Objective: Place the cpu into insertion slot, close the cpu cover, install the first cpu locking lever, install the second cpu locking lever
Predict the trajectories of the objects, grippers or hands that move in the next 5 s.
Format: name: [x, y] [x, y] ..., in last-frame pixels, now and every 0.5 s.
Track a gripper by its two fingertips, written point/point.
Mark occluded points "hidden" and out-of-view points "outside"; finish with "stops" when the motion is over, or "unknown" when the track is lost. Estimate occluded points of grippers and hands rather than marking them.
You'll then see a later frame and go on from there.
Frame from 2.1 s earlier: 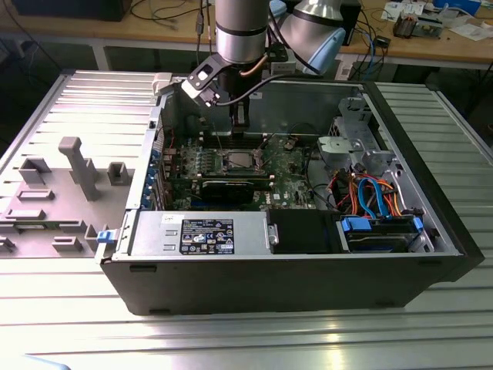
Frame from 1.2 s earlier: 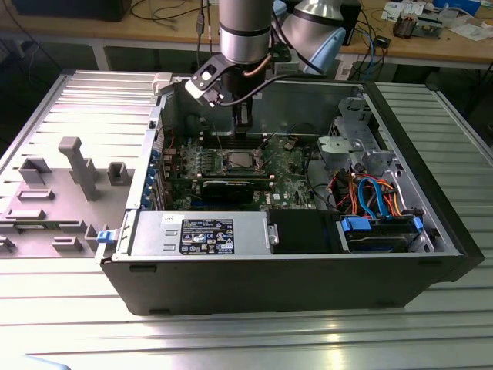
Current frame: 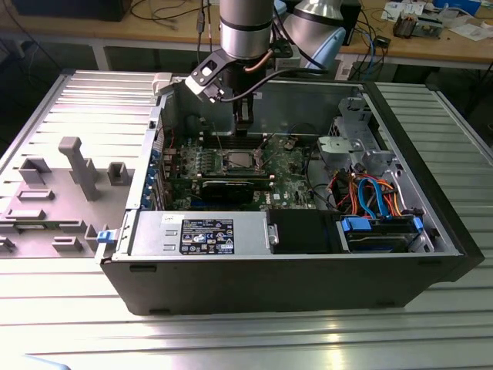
gripper: [240, 135]/[240, 135] [241, 135]/[241, 135] [241, 135]/[241, 135] [241, 135]/[241, 135] [243, 135]/[242, 135] [244, 135]/[244, 135] [245, 135]/[245, 135] [247, 135]/[247, 135] stops

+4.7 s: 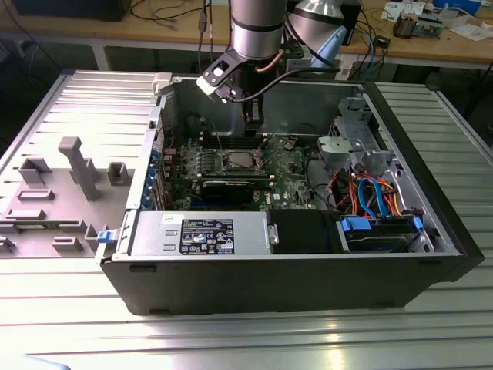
gripper: [249, 135]/[249, 135] [252, 135]/[252, 135] [255, 135]/[255, 135] [258, 135]/[258, 135] [258, 135]/[258, 135] [258, 134]/[258, 134] [258, 134]/[258, 134] [260, 134]/[259, 134] stops

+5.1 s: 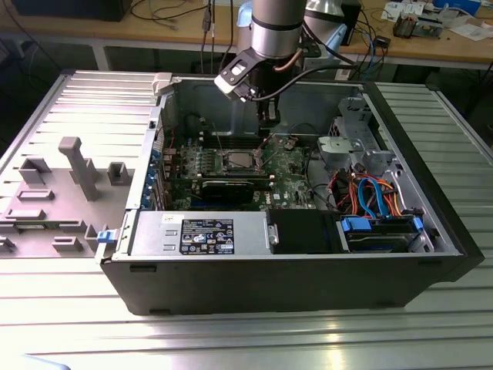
gripper: [263, 134]/[263, 134] [263, 134]/[263, 134] [265, 134]/[265, 134] [265, 134]/[265, 134] [266, 134]/[266, 134] [266, 134]/[266, 134] [268, 134]/[268, 134] [269, 134]/[269, 134] [270, 134]/[270, 134] [272, 134]/[272, 134] [275, 134]/[275, 134]

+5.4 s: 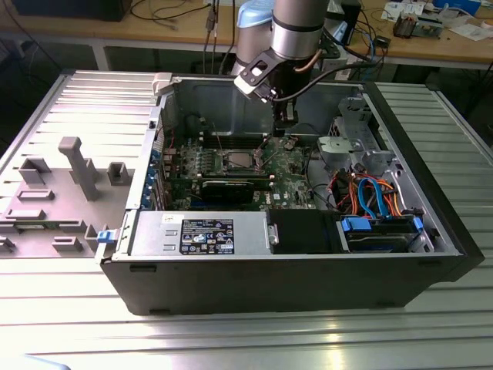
gripper: [278, 134]/[278, 134] [282, 135]/[282, 134] [284, 135]/[284, 134] [284, 135]/[284, 134] [284, 135]/[284, 134] [285, 135]/[285, 134] [287, 135]/[287, 135] [290, 135]/[290, 135] stops

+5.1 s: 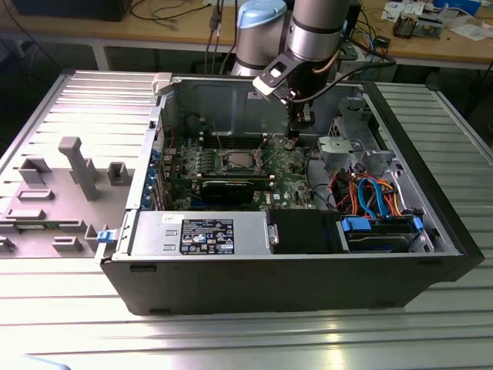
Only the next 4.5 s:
gripper: [292, 135]/[292, 135] [292, 137]/[292, 137] [290, 140]/[290, 140] [289, 142]/[289, 141] [289, 142]/[289, 142] [288, 142]/[288, 142] stops

